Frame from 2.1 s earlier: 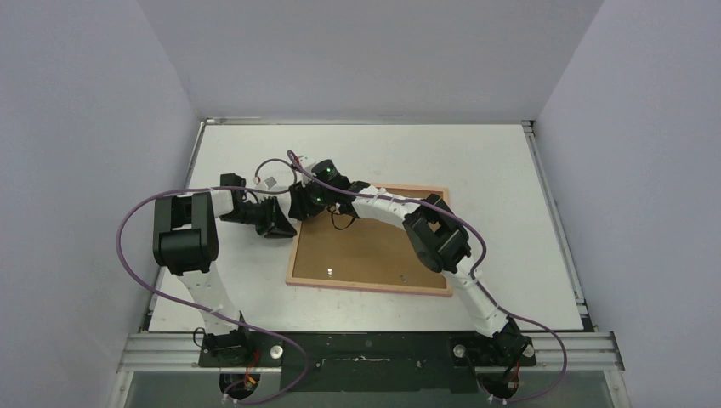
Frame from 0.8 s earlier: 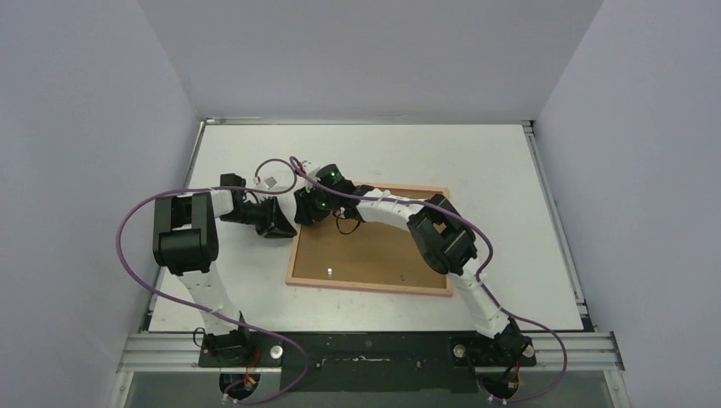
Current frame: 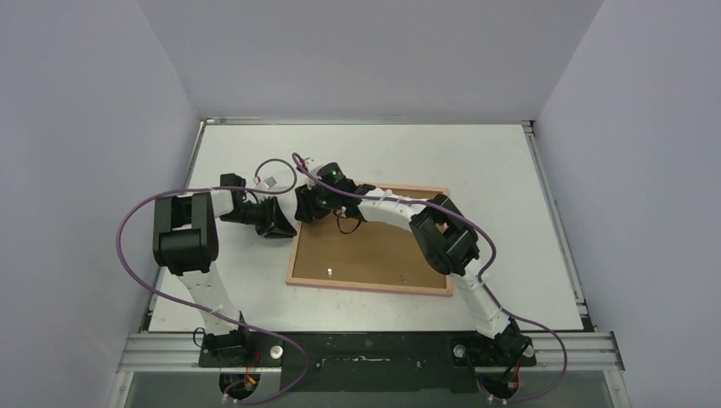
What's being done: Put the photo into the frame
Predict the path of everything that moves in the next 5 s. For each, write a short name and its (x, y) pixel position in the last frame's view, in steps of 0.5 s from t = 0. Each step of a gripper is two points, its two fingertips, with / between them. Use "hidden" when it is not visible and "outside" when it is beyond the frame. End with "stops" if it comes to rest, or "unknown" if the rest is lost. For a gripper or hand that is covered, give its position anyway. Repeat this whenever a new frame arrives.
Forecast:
robot's left gripper: (294, 235)/(297, 234) (294, 236)/(296, 234) (301, 247)/(304, 246) (292, 212)/(295, 212) (306, 219)/(309, 219) (306, 227)/(308, 227) (301, 221)/(304, 221) (305, 222)/(308, 222) (307, 227)/(309, 227) (304, 220)/(306, 220) (305, 221)/(308, 221)
robot's right gripper: (295, 216)/(303, 212) (346, 200)/(376, 194) (427, 204)/(454, 212) (427, 212)/(453, 221) (426, 218)/(451, 228) stops

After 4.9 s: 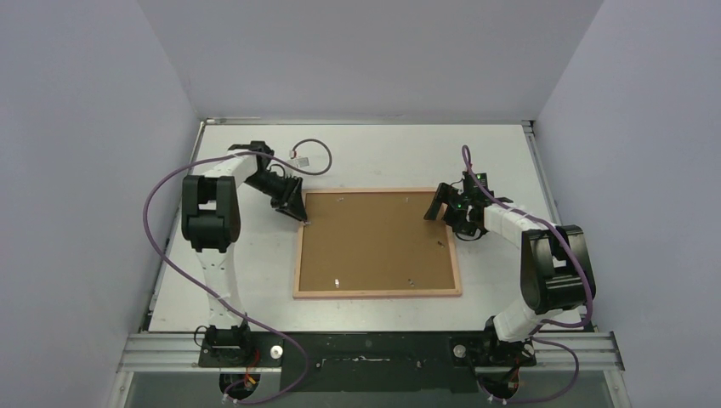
robot's left gripper: (305, 219)/(308, 219) (306, 223)/(309, 223) (309, 227)/(312, 227) (311, 230)/(314, 230) (295, 219)/(298, 218) (298, 246)/(300, 245) (307, 247)/(308, 247) stops
robot's right gripper: (425, 217)/(449, 228) (425, 217)/(449, 229) (424, 217)/(449, 229) (424, 217)/(448, 229) (430, 197)/(455, 209) (348, 208)/(373, 218) (304, 214)/(325, 227) (296, 219)/(316, 232) stops

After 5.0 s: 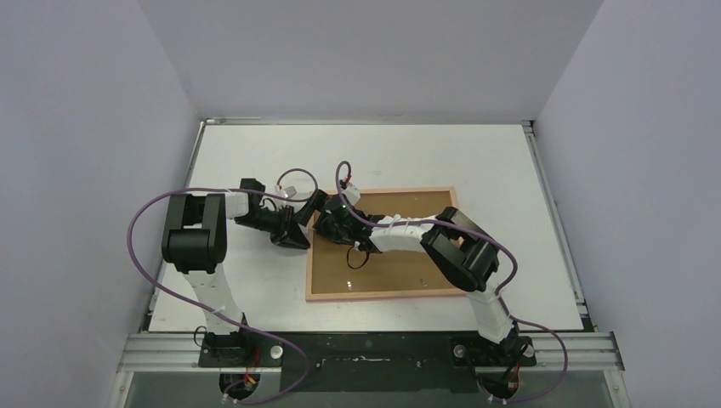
robot's right gripper: (293, 218)/(315, 230) (292, 217)/(314, 229) (292, 214)/(313, 226) (291, 211)/(312, 223) (314, 218)/(339, 224) (330, 244)/(354, 236) (303, 220)/(319, 209) (300, 229)/(314, 218) stops

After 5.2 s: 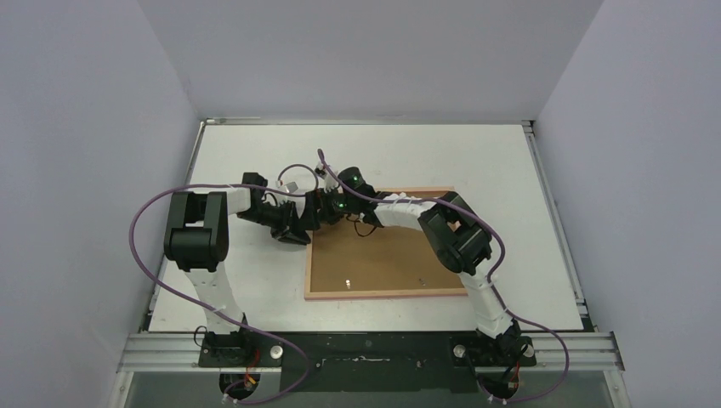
robot's right gripper: (296, 227)/(312, 219) (299, 227)/(316, 219) (296, 231)/(312, 223) (322, 220)/(344, 211) (333, 273)/(356, 264) (326, 286)/(348, 278) (324, 294)/(346, 285) (328, 291)/(349, 283) (325, 289)/(346, 281) (322, 290)/(342, 282) (320, 294)/(340, 284)

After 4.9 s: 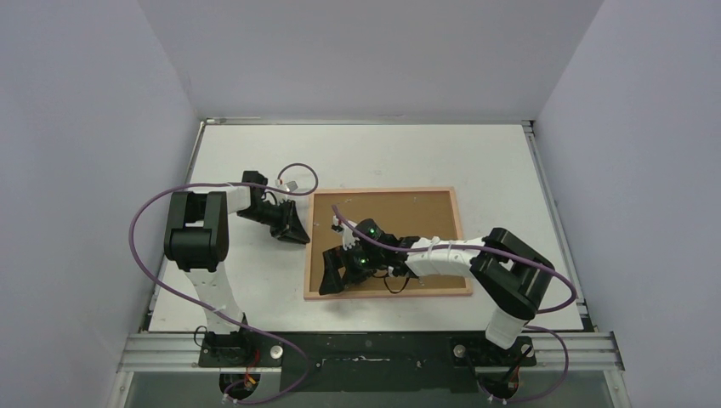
robot's left gripper: (308, 242)/(310, 241) (305, 233)/(307, 233) (299, 231)/(303, 233) (320, 290)/(321, 299) (324, 288)/(324, 298) (297, 248)/(299, 257) (300, 202)/(304, 208) (280, 199)/(284, 200) (305, 218)/(308, 217) stops
robot's right gripper: (320, 293)/(339, 284) (323, 296)/(343, 285) (365, 178)/(391, 176) (371, 173)/(395, 171) (377, 174)/(402, 173) (398, 194)/(423, 196) (400, 245)/(428, 248) (373, 199)/(400, 202) (307, 219)/(328, 212) (306, 228)/(325, 220) (301, 225)/(319, 218)

